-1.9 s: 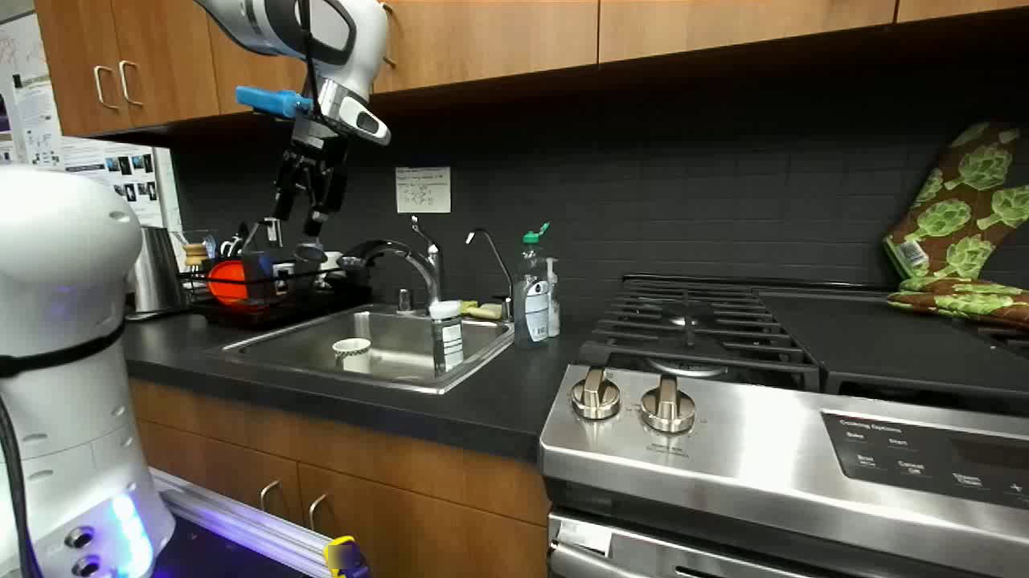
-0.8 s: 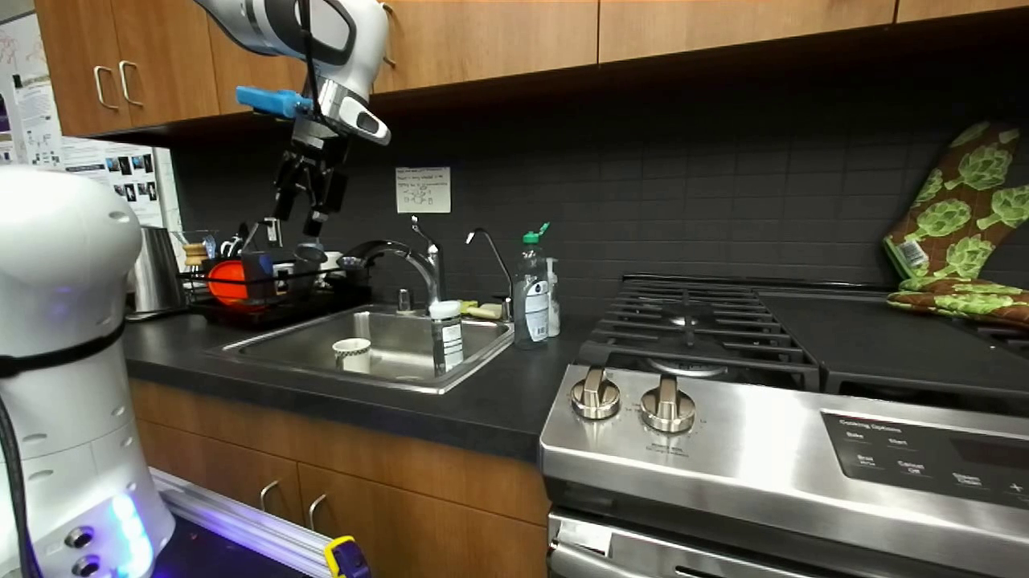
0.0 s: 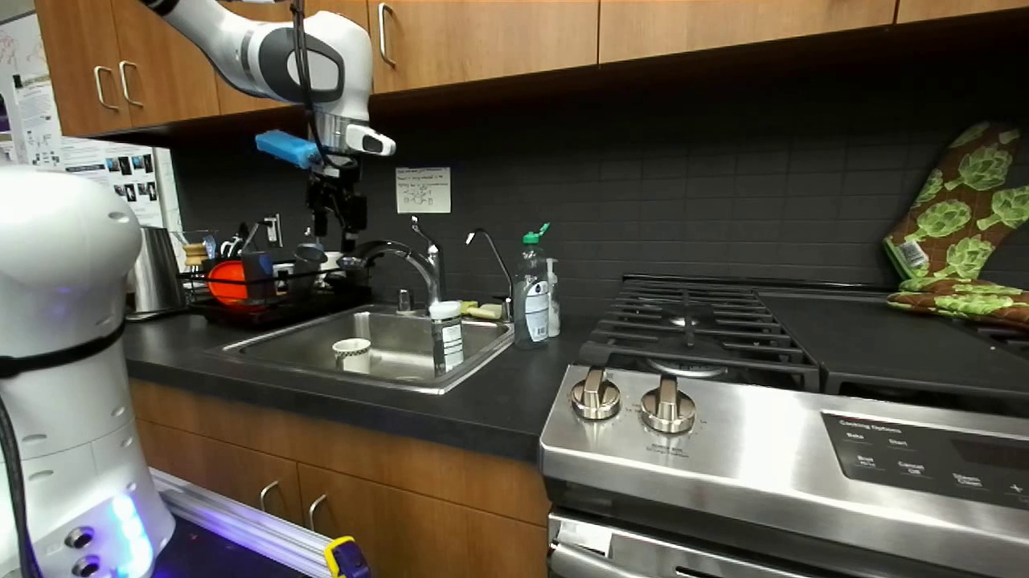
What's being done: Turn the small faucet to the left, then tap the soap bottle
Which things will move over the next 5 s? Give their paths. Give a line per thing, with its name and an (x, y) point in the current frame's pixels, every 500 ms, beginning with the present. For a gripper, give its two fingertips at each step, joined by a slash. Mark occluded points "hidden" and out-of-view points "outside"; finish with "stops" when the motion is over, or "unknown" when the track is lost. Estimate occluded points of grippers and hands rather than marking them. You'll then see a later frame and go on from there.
gripper: (347, 253)/(321, 239) (386, 259)/(360, 250) (416, 264)/(391, 256) (433, 274)/(408, 268) (446, 279)/(421, 274) (453, 281)/(427, 276) (453, 281)/(427, 276) (453, 281)/(427, 276) (453, 278)/(428, 273) (452, 288)/(435, 285) (449, 291)/(449, 291)

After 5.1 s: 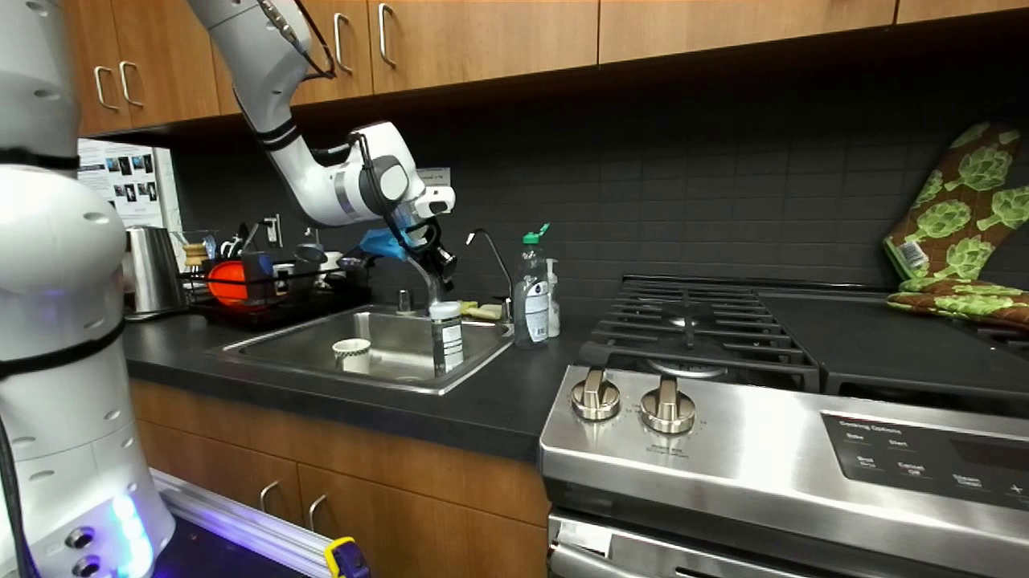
gripper: (450, 290)/(450, 290) (460, 287)/(460, 287) (467, 283)/(467, 283) (466, 289)/(465, 289) (474, 282)/(474, 282) (473, 287)/(473, 287) (471, 283)/(471, 283) (471, 278)/(470, 278) (475, 269)/(475, 269) (481, 262)/(481, 262) (485, 263)/(485, 263)

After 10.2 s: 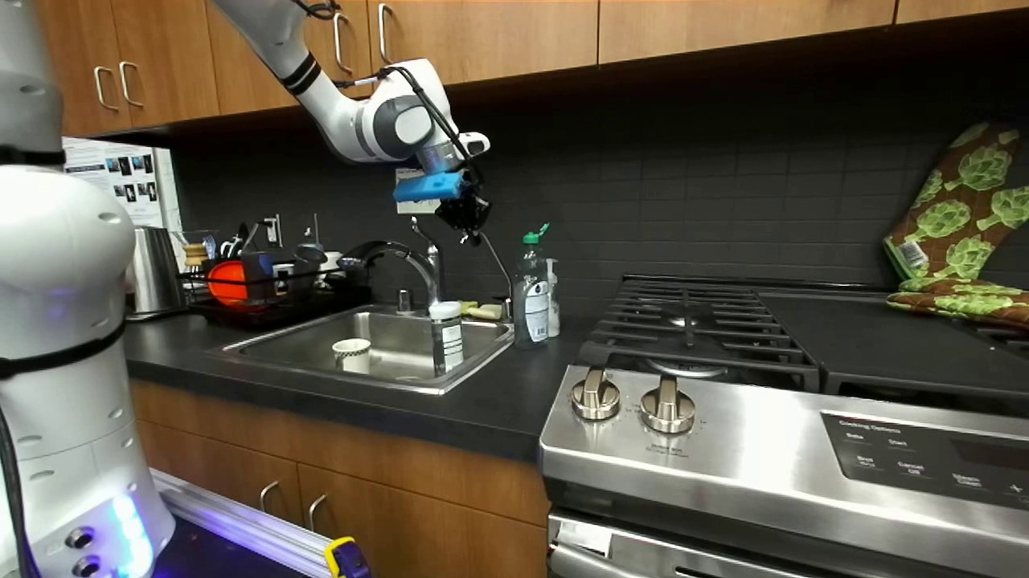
gripper: (478, 245)/(477, 245) (484, 236)/(483, 236) (489, 235)/(489, 235) (494, 229)/(494, 229) (504, 228)/(503, 228) (518, 232)/(517, 232) (531, 242)/(531, 242) (537, 254)/(536, 254) (539, 258)/(539, 258) (537, 258)/(537, 258) (539, 249)/(539, 249)

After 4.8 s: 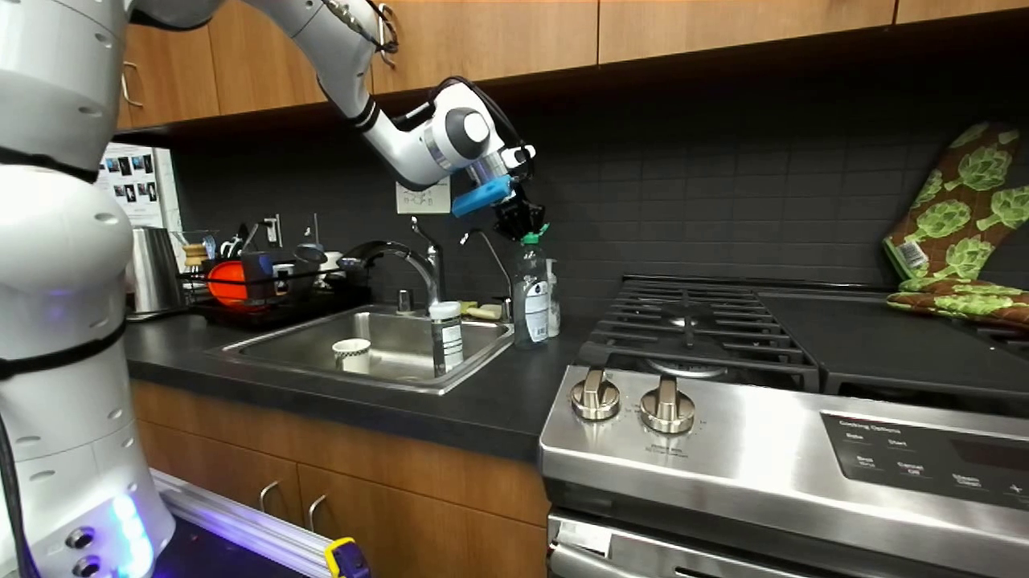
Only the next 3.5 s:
gripper: (537, 253)/(537, 253) (537, 247)/(537, 247) (530, 239)/(529, 239) (521, 238)/(520, 238) (511, 236)/(511, 236) (495, 236)/(494, 236) (478, 231)/(477, 231) (460, 229)/(460, 229)

